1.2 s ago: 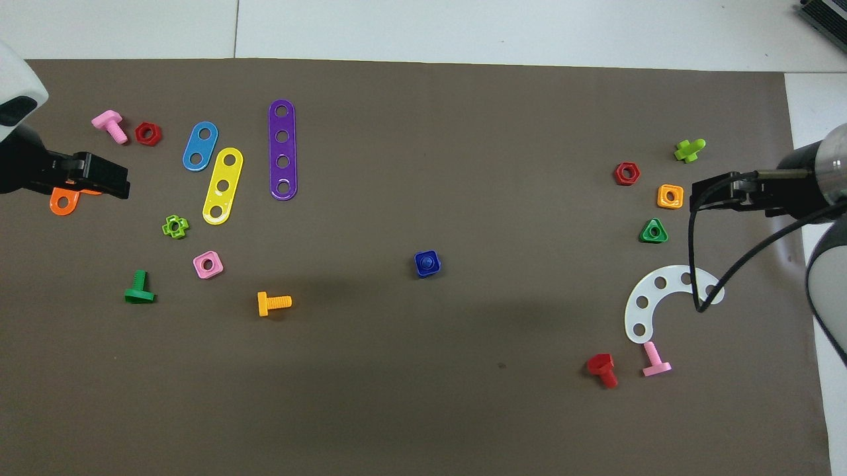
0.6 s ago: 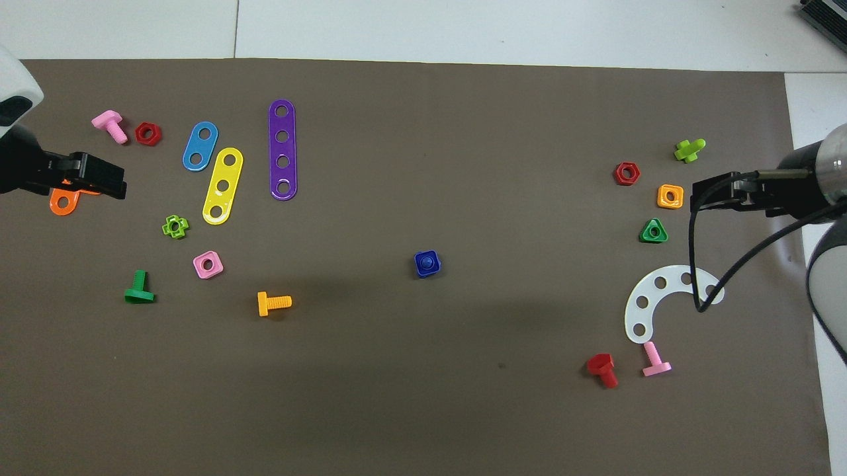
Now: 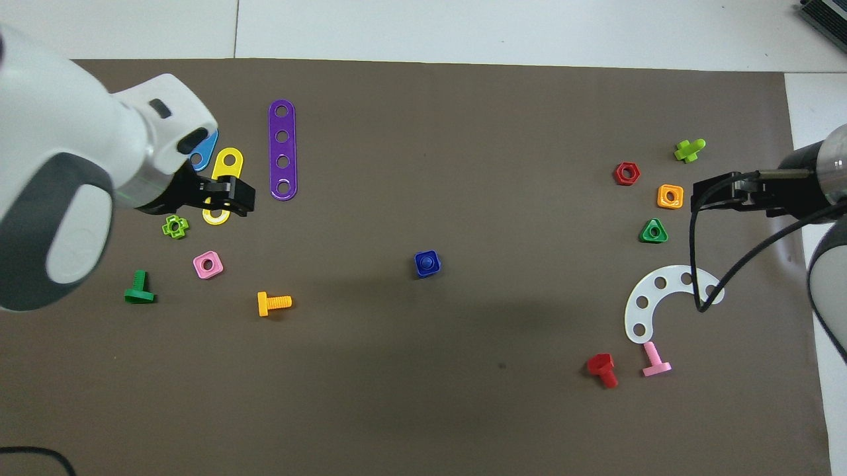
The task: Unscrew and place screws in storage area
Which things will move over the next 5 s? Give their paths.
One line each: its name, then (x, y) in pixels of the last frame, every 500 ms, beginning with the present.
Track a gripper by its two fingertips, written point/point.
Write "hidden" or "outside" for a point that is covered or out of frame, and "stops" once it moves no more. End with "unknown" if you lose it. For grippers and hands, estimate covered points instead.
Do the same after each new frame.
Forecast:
blue square nut: (426, 263) (426, 263) (426, 263) (426, 263) hidden hidden hidden hidden (394, 222) (328, 213) (268, 206)
robot's left gripper: (246, 207)/(180, 205) (383, 211)/(328, 219) (443, 234)/(398, 241) (442, 257)/(404, 262) (444, 262)/(409, 266) (444, 265)/(415, 268) (441, 265)/(419, 267) (443, 256)/(419, 259) (396, 222)/(371, 227) (298, 188)/(273, 188) (276, 215)/(254, 212)
robot's right gripper: (768, 207)/(697, 204) (768, 207)/(697, 204) (768, 207)/(697, 204) (768, 207)/(696, 204) (768, 207)/(696, 204) (768, 207)/(696, 204) (768, 207)/(696, 204) (768, 207)/(696, 204) (729, 205)/(661, 202) (574, 224)/(514, 220) (489, 238)/(439, 238)

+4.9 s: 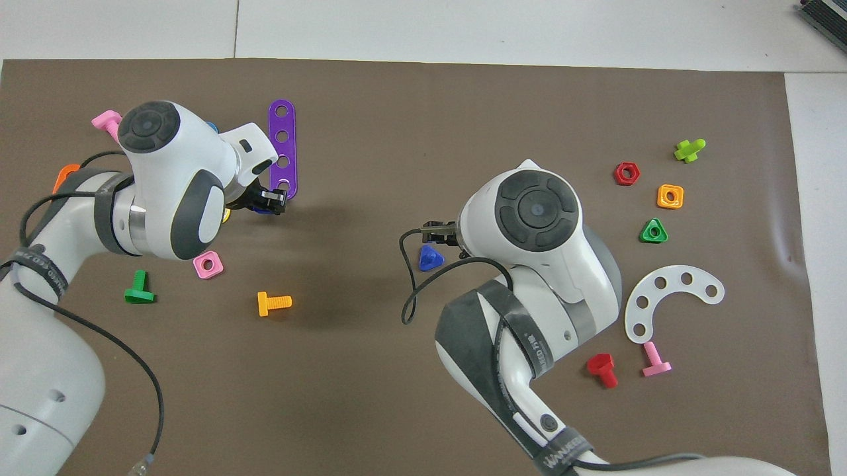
blue square nut: (267, 204) (269, 221) stops
blue screw: (430, 259) (430, 259) hidden hidden hidden (492, 242) (583, 229) (601, 231) stops
robot's left gripper: (275, 207)/(253, 204) (278, 223)/(246, 217) (242, 216)/(196, 206) (152, 216)/(102, 206) (113, 217)/(51, 212) (75, 227)/(1, 222) (38, 230)/outside (43, 206)/outside (53, 201)/outside stops
robot's right gripper: (495, 237)/(444, 236) (465, 245)/(421, 247) (451, 250)/(414, 252) (444, 255)/(421, 256) (445, 246)/(435, 246) (536, 221)/(526, 221) (596, 222)/(586, 221) (614, 224)/(604, 224) (614, 226)/(594, 225) (665, 203)/(613, 198) (763, 196)/(696, 185)

